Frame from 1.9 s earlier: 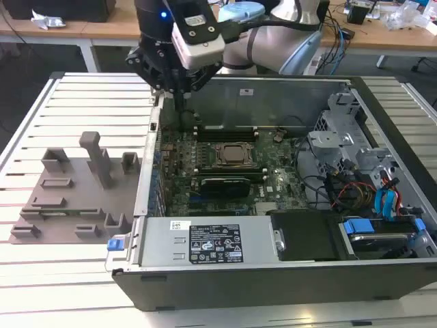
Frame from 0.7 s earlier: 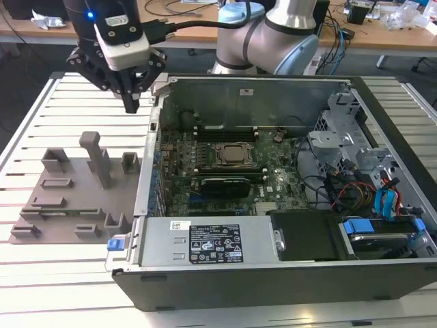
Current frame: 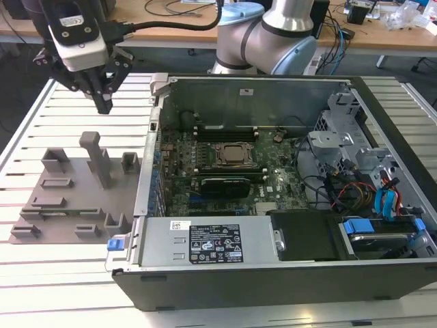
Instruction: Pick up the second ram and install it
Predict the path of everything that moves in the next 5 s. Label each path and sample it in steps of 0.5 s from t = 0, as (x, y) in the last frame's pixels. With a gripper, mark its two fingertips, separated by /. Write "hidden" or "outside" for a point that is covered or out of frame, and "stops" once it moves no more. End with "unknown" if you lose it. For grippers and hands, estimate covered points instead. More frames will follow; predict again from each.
gripper: (110, 110)/(110, 110) (97, 110)/(97, 110) (87, 111)/(87, 111) (78, 111)/(77, 111) (67, 113)/(66, 113) (55, 122)/(55, 122) (51, 128)/(51, 128) (49, 132)/(48, 132) (47, 137)/(47, 137) stops

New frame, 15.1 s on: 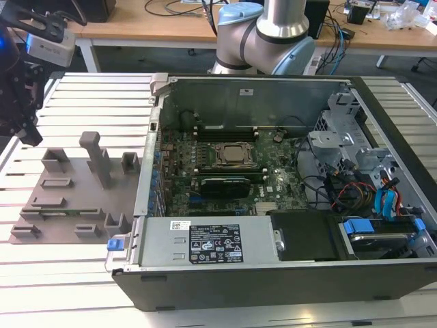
gripper: (38, 141)/(38, 141) (38, 141)/(38, 141) (38, 141)/(38, 141) (38, 141)/(38, 141) (37, 141)/(37, 141) (37, 141)/(37, 141) (40, 138)/(35, 145) (40, 136)/(34, 147) (42, 139)/(36, 149) (44, 142)/(38, 153) (46, 146)/(40, 156)

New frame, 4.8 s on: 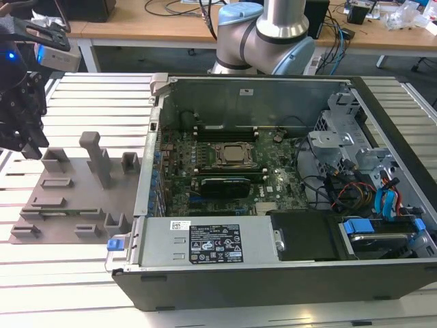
gripper: (45, 145)/(39, 155) (46, 147)/(41, 157) (48, 149)/(42, 159) (50, 153)/(45, 163) (51, 155)/(46, 165) (53, 158)/(48, 168) (54, 160)/(49, 170) (55, 162)/(50, 172) (57, 164)/(51, 174) (58, 166)/(53, 176) (59, 168)/(54, 177)

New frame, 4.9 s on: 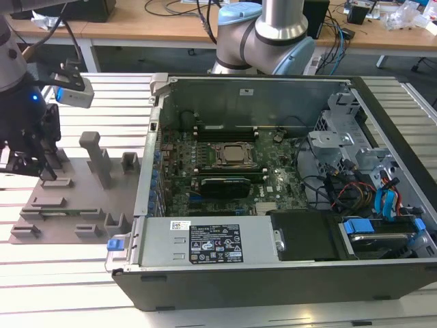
gripper: (59, 167)/(54, 177) (59, 170)/(54, 180) (59, 174)/(54, 183) (56, 176)/(52, 186) (60, 176)/(56, 186) (58, 176)/(55, 186) (55, 177)/(52, 187) (56, 179)/(52, 189) (57, 181)/(54, 191) (59, 184)/(55, 194) (60, 186)/(56, 195)

